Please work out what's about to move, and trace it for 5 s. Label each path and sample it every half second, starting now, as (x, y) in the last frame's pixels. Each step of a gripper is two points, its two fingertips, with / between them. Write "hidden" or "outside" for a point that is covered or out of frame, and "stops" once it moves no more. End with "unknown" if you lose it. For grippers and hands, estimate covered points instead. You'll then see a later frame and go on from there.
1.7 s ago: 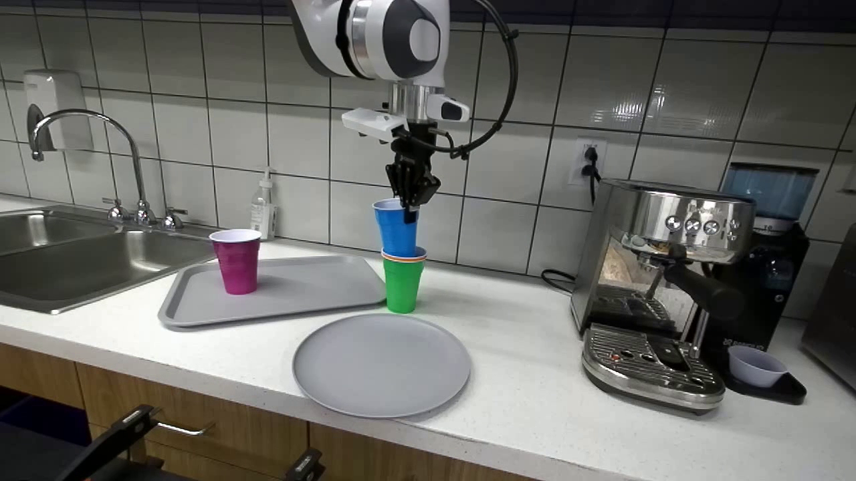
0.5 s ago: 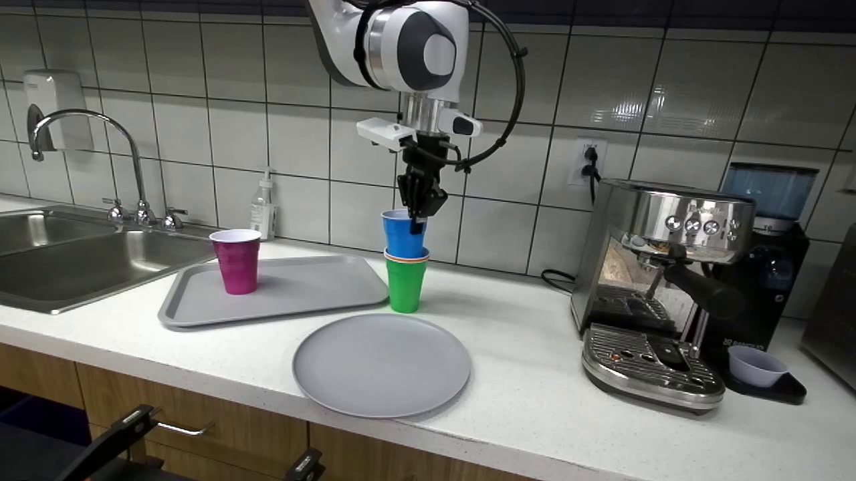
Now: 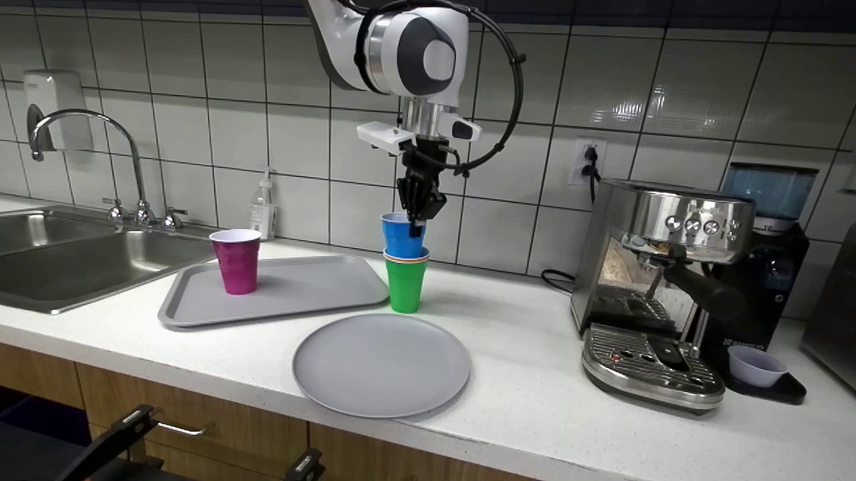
blue plastic cup: (403, 246) (405, 248) (404, 252) (403, 259) (405, 274) stops
gripper: (415, 239)/(414, 238) (417, 241)/(416, 241) (418, 246)/(416, 245) (414, 252)/(413, 251) (415, 254)/(402, 246) (418, 252)/(392, 236) (409, 238)/(382, 224) (388, 223)/(358, 211) (350, 217)/(318, 206) (311, 215)/(277, 205) (312, 217)/(277, 207)

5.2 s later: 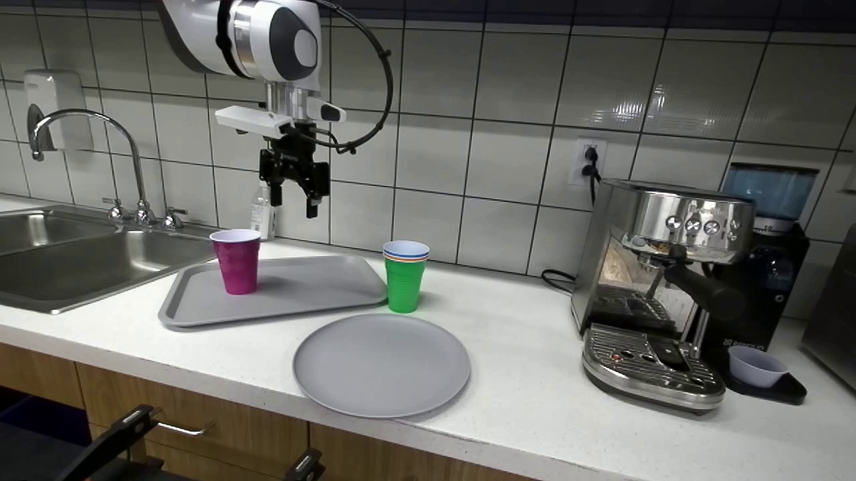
magenta plastic cup: (237, 261) (237, 261) (237, 261) (237, 261) (237, 261) (237, 261) (237, 261) (235, 259) (234, 254) (240, 242) (255, 224)
gripper: (312, 217)/(277, 207) (301, 217)/(265, 206) (289, 224)/(251, 213) (281, 233)/(240, 221) (278, 241)/(236, 230) (272, 249)/(230, 238) (268, 257)/(236, 248) (257, 250)/(249, 248) (252, 246)/(250, 245) (263, 232)/(261, 231) (288, 214)/(286, 213)

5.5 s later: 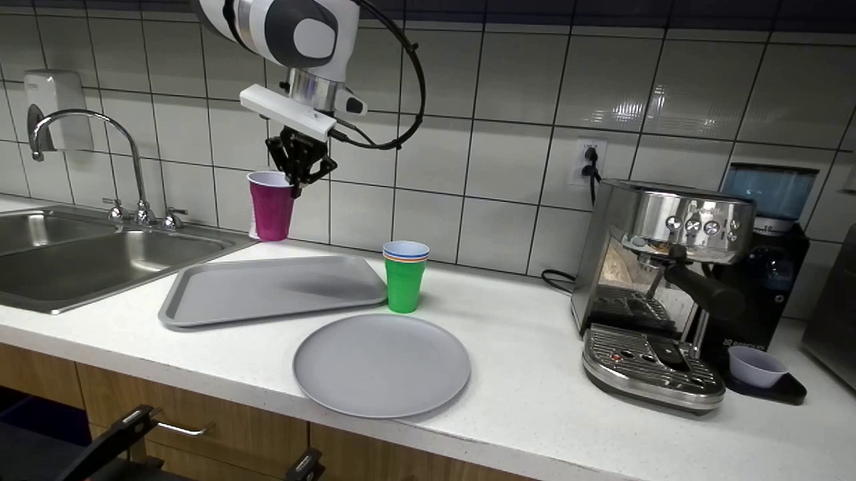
magenta plastic cup: (272, 204) (292, 196) (312, 195) (337, 189) (364, 186) (385, 184) (397, 189) (404, 199) (405, 209) (405, 218) (404, 224)
gripper: (296, 198)/(294, 197) (317, 188)/(315, 187) (337, 187)/(334, 186) (363, 179)/(360, 179) (389, 177)/(387, 176) (409, 176)/(407, 175) (422, 181)/(419, 180) (428, 191)/(425, 190) (427, 202)/(425, 201) (427, 210)/(425, 209) (424, 216)/(422, 215)

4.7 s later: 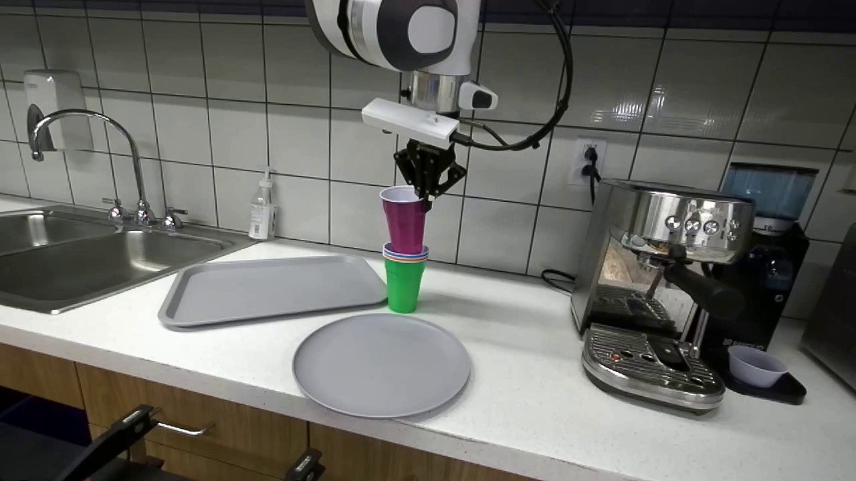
magenta plastic cup: (405, 220) (403, 225) (405, 232) (405, 239) (405, 246) (405, 253) (405, 261) (405, 269) stops
gripper: (426, 212)/(424, 211) (422, 218)/(421, 218) (424, 225)/(422, 224) (425, 232)/(423, 232) (425, 240)/(423, 239) (424, 245)/(422, 244) (422, 249)/(420, 249) (431, 248)/(411, 239) (442, 241)/(405, 225) (447, 232)/(410, 218) (444, 220)/(404, 205)

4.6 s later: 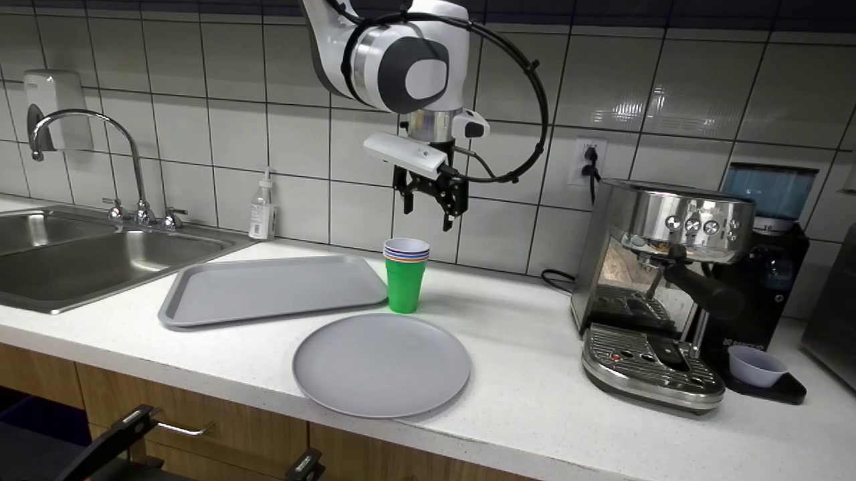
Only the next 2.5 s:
gripper: (447, 230)/(409, 215) (443, 217)/(403, 202) (431, 208)/(386, 192) (408, 203)/(358, 187) (396, 200)/(343, 187) (395, 201)/(342, 188)

